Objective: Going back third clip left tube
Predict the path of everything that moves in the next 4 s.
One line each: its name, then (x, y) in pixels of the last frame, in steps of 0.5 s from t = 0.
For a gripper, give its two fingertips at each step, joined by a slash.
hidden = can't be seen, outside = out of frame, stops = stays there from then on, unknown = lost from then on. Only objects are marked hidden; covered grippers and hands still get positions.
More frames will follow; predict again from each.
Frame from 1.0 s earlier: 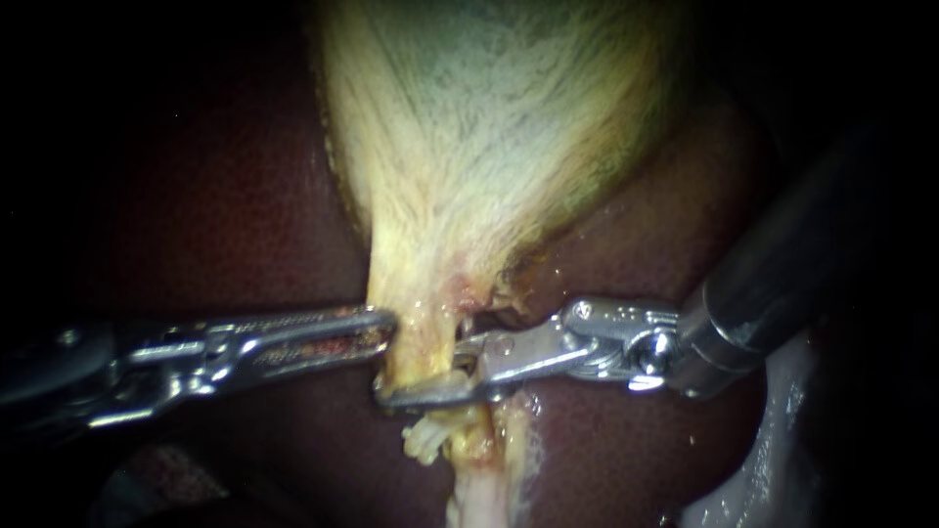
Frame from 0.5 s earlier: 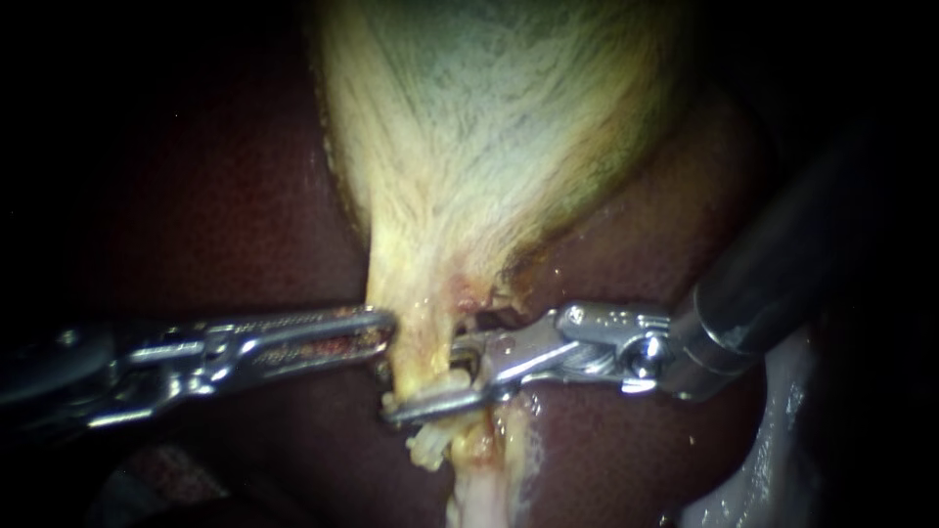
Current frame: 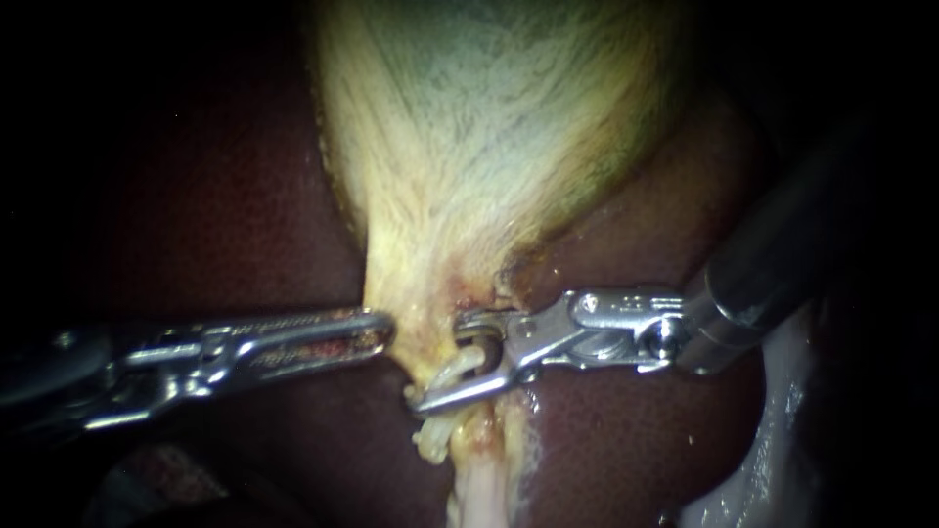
white surgical clip: (446, 377) (438, 385) (429, 394) (440, 386) (434, 385) (440, 382) (449, 377) (458, 373) (464, 370)
yellowish gallbladder duct: (433, 362) (428, 365) (423, 369) (430, 368) (428, 367) (433, 366) (446, 363) (458, 361) (465, 359)
left gripper: (395, 321)/(387, 343) (393, 322)/(386, 344) (392, 323)/(385, 347) (393, 322)/(385, 345) (391, 318)/(384, 342) (398, 317)/(390, 340) (416, 312)/(409, 335) (435, 308)/(428, 330) (446, 305)/(439, 327)
right gripper: (408, 392)/(415, 412) (400, 401)/(408, 423) (390, 410)/(398, 432) (395, 397)/(406, 443) (391, 386)/(405, 466) (434, 371)/(448, 452) (480, 344)/(493, 430) (526, 318)/(538, 409) (553, 302)/(565, 396)

